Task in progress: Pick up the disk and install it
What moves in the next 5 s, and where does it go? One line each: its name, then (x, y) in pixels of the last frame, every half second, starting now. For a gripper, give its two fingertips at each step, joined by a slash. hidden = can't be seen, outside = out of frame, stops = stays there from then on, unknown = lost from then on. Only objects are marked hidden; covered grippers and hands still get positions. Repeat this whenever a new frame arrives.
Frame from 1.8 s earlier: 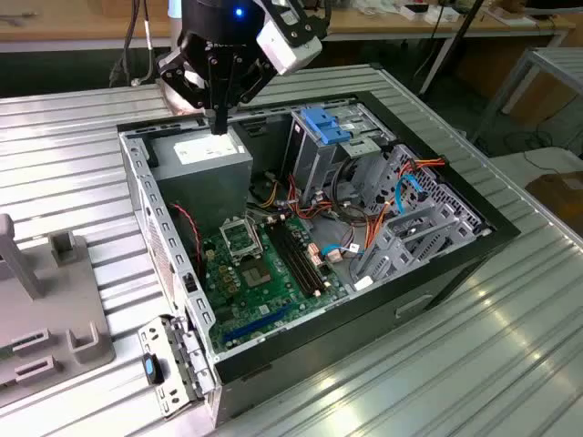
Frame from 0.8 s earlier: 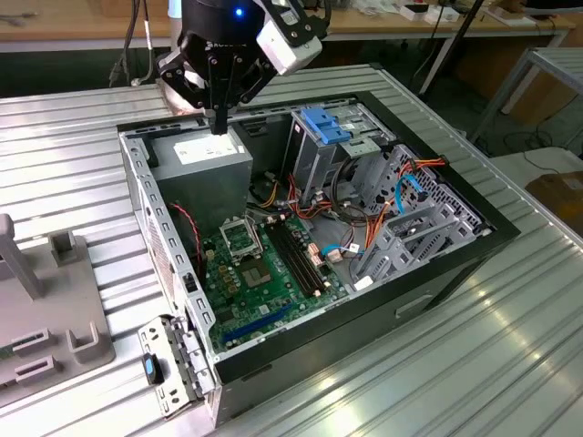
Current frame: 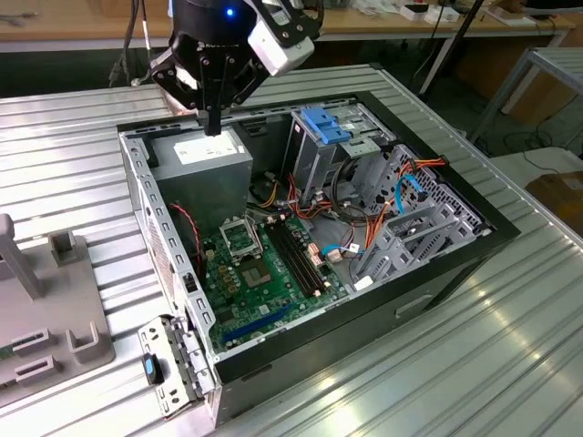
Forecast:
gripper: (216, 132)/(215, 132) (208, 134)/(207, 134) (205, 134)/(204, 134) (198, 135)/(197, 135) (197, 135)/(197, 135) (197, 135)/(197, 135) (195, 136)/(195, 136) (189, 137)/(189, 137) (187, 137)/(186, 137) (183, 138)/(182, 138) (178, 139)/(178, 139)

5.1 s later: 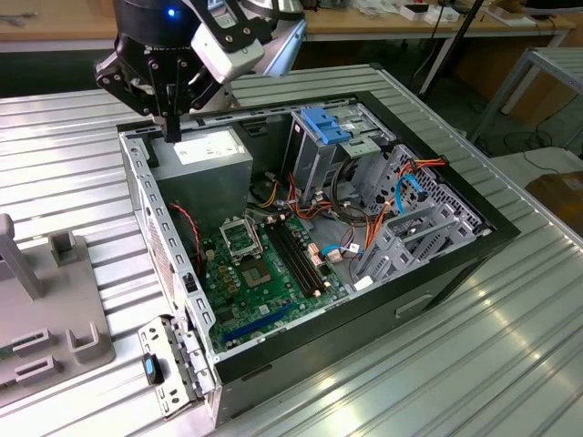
gripper: (177, 139)/(177, 139) (173, 140)/(172, 140) (172, 140)/(172, 140) (171, 140)/(171, 140) (166, 141)/(165, 141) (161, 143)/(160, 143) (147, 146)/(146, 146) (139, 147)/(139, 147) stops

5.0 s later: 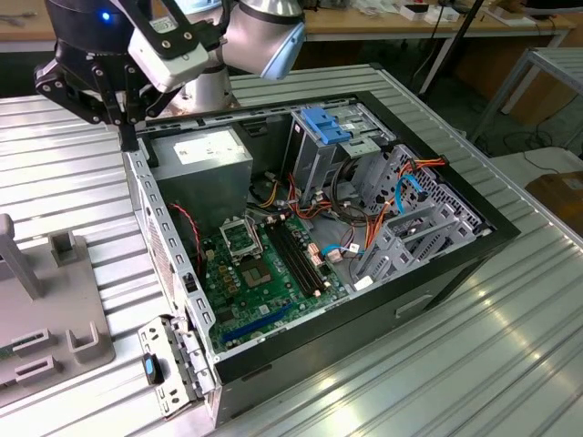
gripper: (136, 148)/(135, 148) (130, 149)/(130, 149) (123, 150)/(122, 150) (117, 151)/(117, 152) (110, 153)/(109, 153) (105, 154)/(105, 154) (102, 154)/(101, 154) (101, 154)/(100, 155) (93, 156)/(93, 156) stops

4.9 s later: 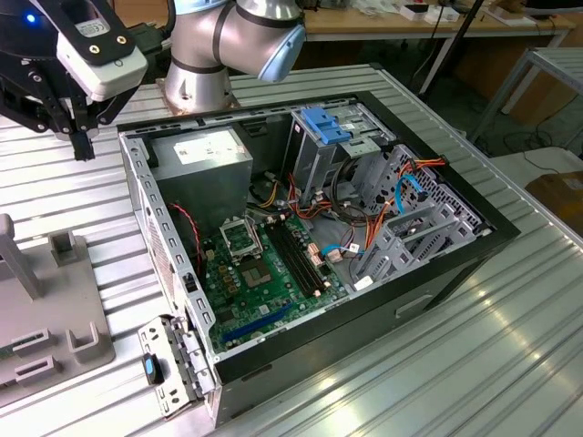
gripper: (92, 156)/(91, 156) (83, 158)/(82, 158) (66, 161)/(66, 161) (62, 162)/(62, 162) (62, 162)/(62, 162) (51, 164)/(50, 164) (45, 166)/(44, 166) (27, 169)/(26, 169) (10, 173)/(10, 173) (3, 174)/(3, 174) (3, 174)/(2, 174)

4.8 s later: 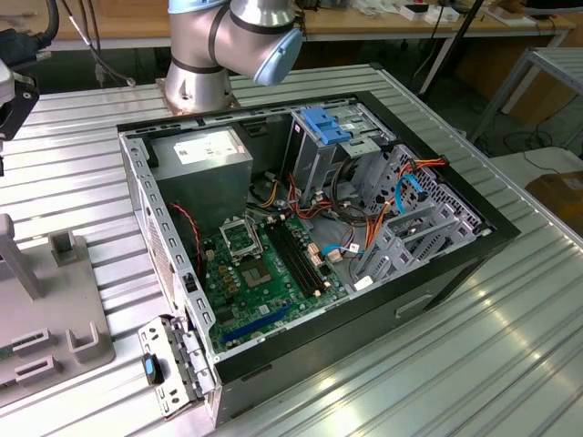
gripper: (3, 174)/(2, 174) (3, 174)/(2, 174) outside outside outside outside outside outside outside outside outside

